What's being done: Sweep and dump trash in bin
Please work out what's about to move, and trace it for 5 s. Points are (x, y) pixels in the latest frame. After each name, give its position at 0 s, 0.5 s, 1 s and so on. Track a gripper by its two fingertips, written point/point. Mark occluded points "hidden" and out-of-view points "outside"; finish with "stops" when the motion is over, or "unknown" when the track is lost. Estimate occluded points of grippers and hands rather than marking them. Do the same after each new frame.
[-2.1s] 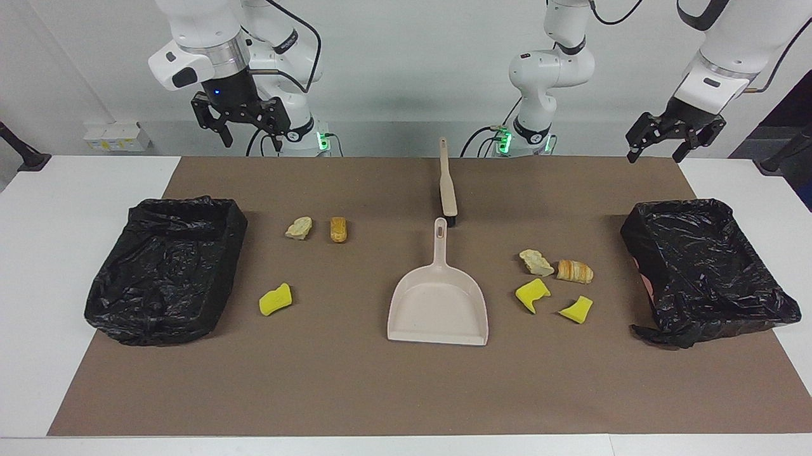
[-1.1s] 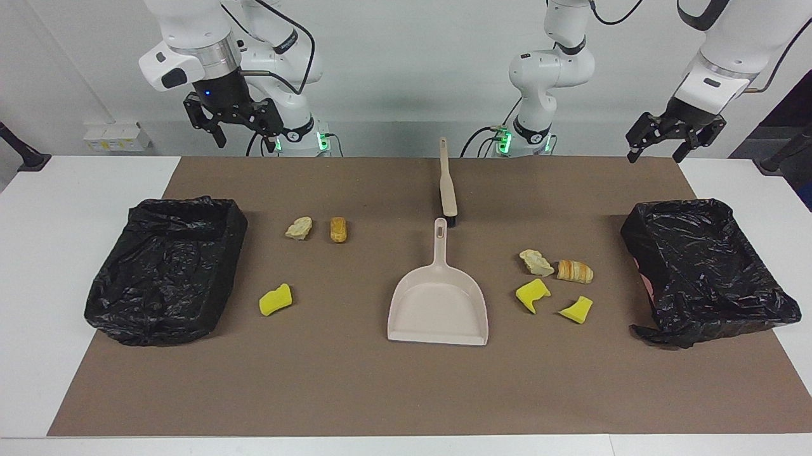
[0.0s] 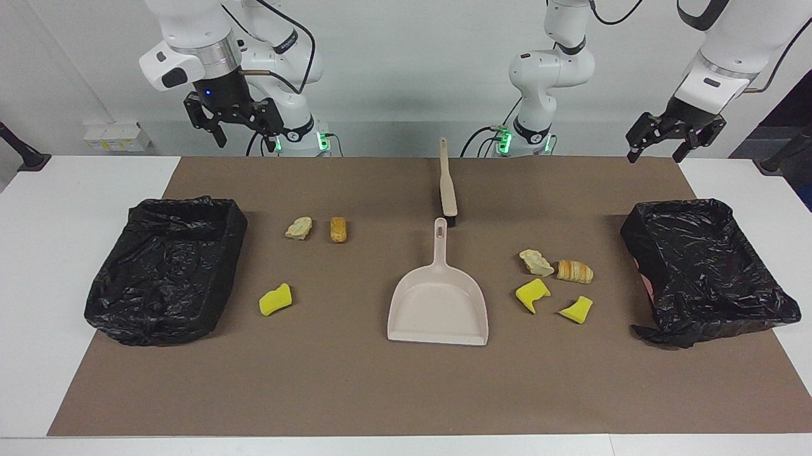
beige hand brush: (448, 185) (448, 185) (448, 185) (448, 185) (448, 185) (448, 185) hidden hidden hidden (514, 196) (565, 210)
robot's left gripper: (634, 160)/(676, 159) (634, 160)/(676, 159) (634, 160)/(676, 159) (619, 158)/(661, 158) (526, 151)/(564, 152) (466, 151)/(499, 154) (433, 161)/(463, 163) (434, 164)/(454, 165) (448, 163)/(456, 164) (483, 163)/(492, 163) (545, 178)/(554, 177)
robot's right gripper: (225, 145)/(270, 149) (225, 145)/(271, 149) (229, 145)/(275, 149) (266, 166)/(310, 170) (314, 209)/(358, 215) (354, 247)/(396, 252) (399, 248)/(437, 253) (422, 250)/(457, 254) (423, 251)/(455, 254) (428, 249)/(450, 251) (433, 251)/(444, 251)

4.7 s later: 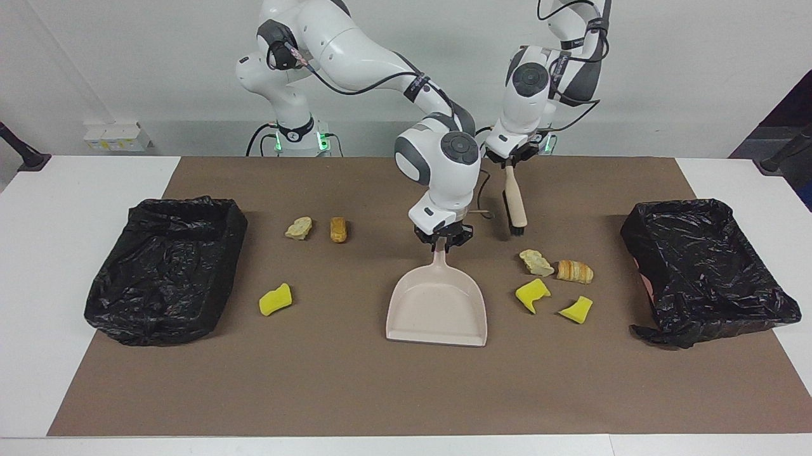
beige dustpan: (436, 300) (442, 306) (452, 305) (452, 293) (449, 278) (445, 262) stops
beige hand brush: (514, 196) (601, 220) (616, 246) (595, 255) (561, 257) (527, 258) (499, 254) (545, 260) (566, 295) (531, 279) (505, 257)
striped bread roll: (575, 271) (575, 271) (575, 271) (556, 271) (529, 271) (503, 271) (471, 268) (478, 265) (480, 265) (472, 259) (458, 251)
pale pastry piece: (535, 262) (535, 262) (535, 262) (526, 258) (514, 252) (501, 246) (493, 240) (491, 239) stops
yellow sponge piece: (532, 294) (532, 294) (532, 294) (526, 294) (518, 295) (510, 295) (485, 290) (494, 288) (495, 288) (482, 280) (469, 281)
yellow sponge piece: (577, 309) (577, 309) (577, 309) (566, 311) (550, 314) (534, 317) (508, 314) (528, 303) (529, 303) (505, 285) (483, 270)
robot's left gripper: (504, 168)/(513, 167) (576, 193)/(585, 191) (597, 225)/(605, 222) (575, 233)/(583, 231) (547, 237)/(556, 235) (510, 231)/(518, 230) (482, 224)/(491, 224) (536, 228)/(546, 229) (567, 266)/(577, 268) (538, 249)/(547, 252) (501, 221)/(510, 224)
robot's right gripper: (433, 250)/(446, 251) (426, 256)/(437, 255) (413, 264)/(423, 259) (405, 268)/(410, 259) (399, 266)/(398, 256) stops

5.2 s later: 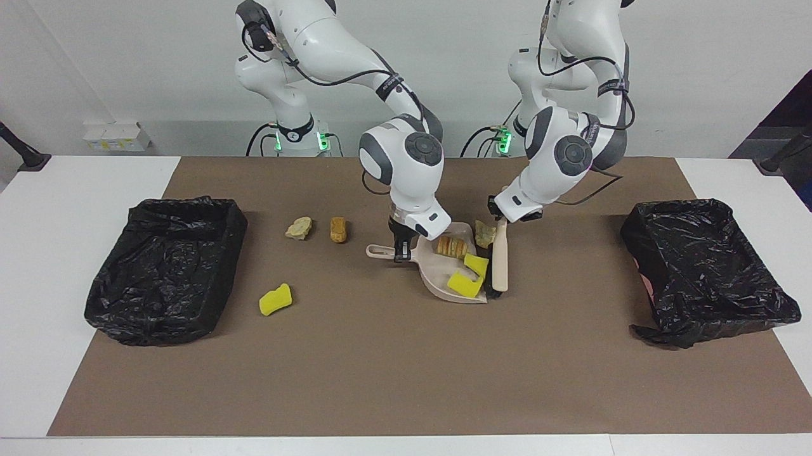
beige dustpan: (444, 262) (444, 262) (443, 259) (443, 258) (443, 258) (443, 256) (440, 258) (423, 256) (370, 249) (286, 235) (197, 223)
beige hand brush: (500, 250) (528, 228) (516, 221) (491, 237) (481, 250) (477, 241) (499, 223) (500, 205) (476, 195) (462, 197) (460, 199)
striped bread roll: (453, 247) (453, 247) (451, 245) (452, 243) (440, 243) (439, 241) (436, 243) (419, 241) (370, 231) (292, 216) (208, 202)
pale pastry piece: (485, 234) (485, 234) (485, 234) (477, 239) (455, 255) (452, 253) (448, 255) (433, 253) (383, 245) (300, 232) (210, 220)
yellow sponge piece: (464, 284) (466, 283) (465, 280) (463, 277) (450, 276) (445, 275) (444, 277) (427, 276) (372, 270) (282, 258) (184, 244)
yellow sponge piece: (477, 266) (481, 266) (480, 264) (478, 263) (467, 276) (463, 271) (462, 274) (447, 273) (394, 266) (307, 255) (212, 245)
robot's left gripper: (497, 219)/(506, 221) (512, 198)/(521, 197) (500, 187)/(508, 185) (473, 211)/(481, 210) (462, 221)/(470, 221) (468, 207)/(476, 208) (502, 191)/(511, 191) (493, 171)/(502, 170) (457, 168)/(465, 167) (450, 173)/(458, 172) (446, 177)/(462, 176)
robot's right gripper: (398, 262)/(397, 252) (398, 261)/(397, 251) (396, 260)/(396, 250) (396, 259)/(395, 249) (395, 259)/(394, 249) (394, 259)/(393, 249) (393, 259)/(393, 249) (374, 261)/(375, 251) (315, 248)/(316, 237) (232, 230)/(236, 219) (118, 203)/(127, 193)

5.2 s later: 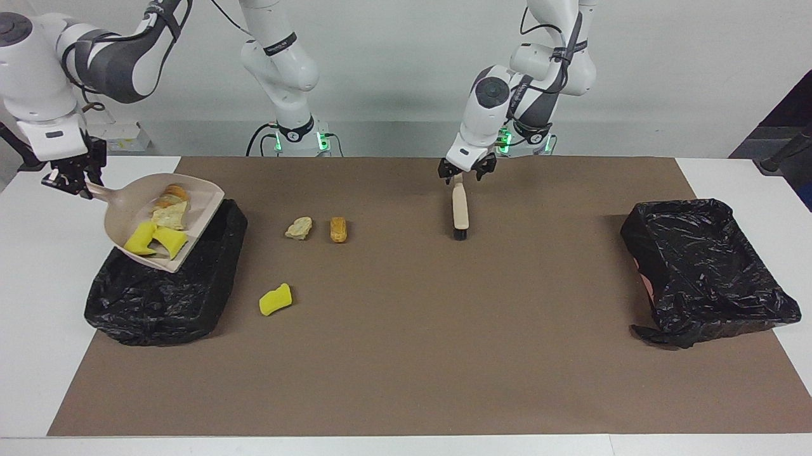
beige dustpan: (157, 219) (145, 225) (146, 237) (134, 232) (118, 226) (113, 220) (112, 219) (116, 219) (111, 218) (109, 217) (120, 219)
striped bread roll: (171, 198) (158, 205) (167, 221) (197, 231) stops
pale pastry piece: (170, 215) (163, 225) (173, 241) (203, 256) stops
yellow sponge piece: (141, 238) (130, 246) (139, 260) (157, 261) (144, 254) (145, 253) (150, 258) (157, 259) (155, 261) (158, 256) (169, 257)
yellow sponge piece: (170, 241) (162, 250) (170, 266) (179, 284) stops
robot's left gripper: (448, 184)/(476, 180) (510, 204)/(542, 200) (558, 205)/(593, 201) (594, 199)/(631, 194) (606, 169)/(645, 164) (611, 156)/(652, 152) stops
robot's right gripper: (87, 197)/(96, 187) (72, 196)/(82, 186) (77, 203)/(87, 193) (68, 195)/(77, 185) (62, 184)/(70, 173) (58, 177)/(66, 165) (59, 175)/(66, 164) (67, 175)/(74, 163) (65, 181)/(69, 168) (65, 181)/(68, 167) (79, 195)/(78, 179)

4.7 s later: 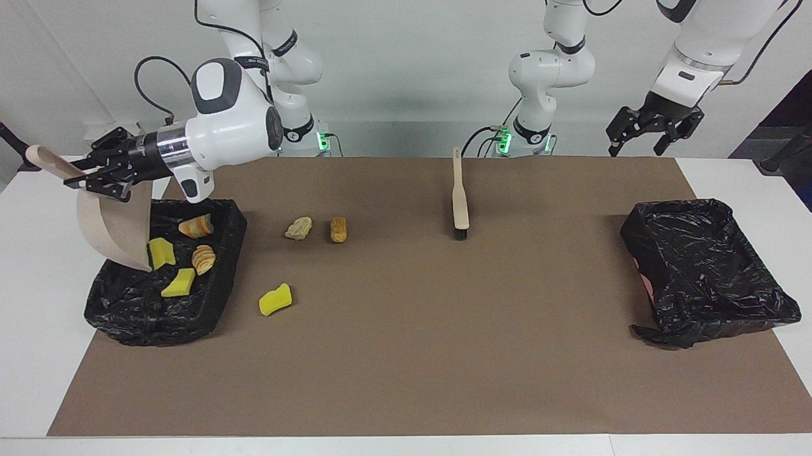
beige dustpan: (110, 217) (126, 221) (125, 231) (151, 247) (182, 267) (237, 290) (301, 321) (368, 335) (426, 325) (456, 312) (473, 301)
robot's right gripper: (68, 183)/(70, 169) (76, 196)/(76, 180) (63, 203)/(65, 189) (72, 211)/(79, 199) (103, 228)/(113, 218) (174, 242)/(187, 234) (262, 261)/(275, 256) (347, 275)/(360, 274) (416, 269)/(429, 269) (450, 255)/(462, 255) (460, 248)/(471, 248)

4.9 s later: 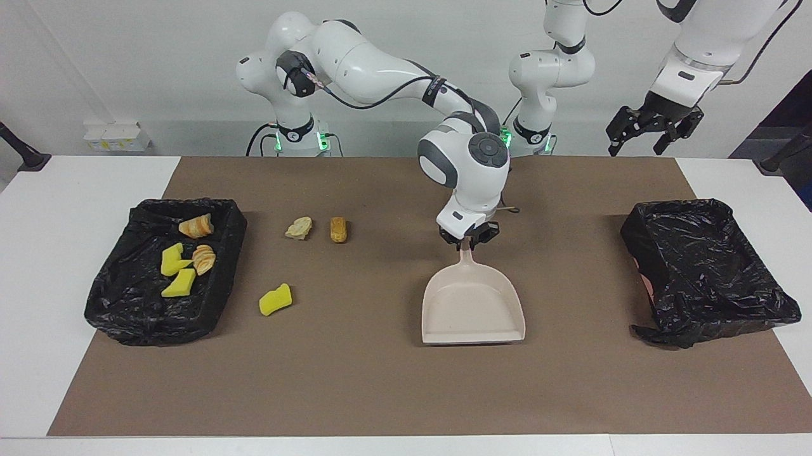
beige hand brush: hidden hidden hidden (459, 198) (459, 198) (459, 198) (459, 198) (458, 195) (420, 187) (353, 188) (292, 202)
robot's left gripper: (615, 153)/(657, 151) (615, 153)/(657, 151) (615, 153)/(657, 151) (615, 153)/(657, 151) (615, 153)/(657, 151) (612, 153)/(654, 151) (596, 175)/(640, 175) (553, 233)/(596, 236) (511, 255)/(550, 260) (461, 242)/(497, 249) (457, 243)/(491, 249)
robot's right gripper: (458, 249)/(470, 249) (461, 249)/(473, 248) (464, 251)/(480, 251) (461, 226)/(486, 226) (457, 182)/(480, 183) (444, 162)/(466, 163) (446, 161)/(463, 162) (453, 163)/(461, 163) (430, 149)/(438, 150) (365, 144)/(374, 147) (314, 160)/(322, 163)

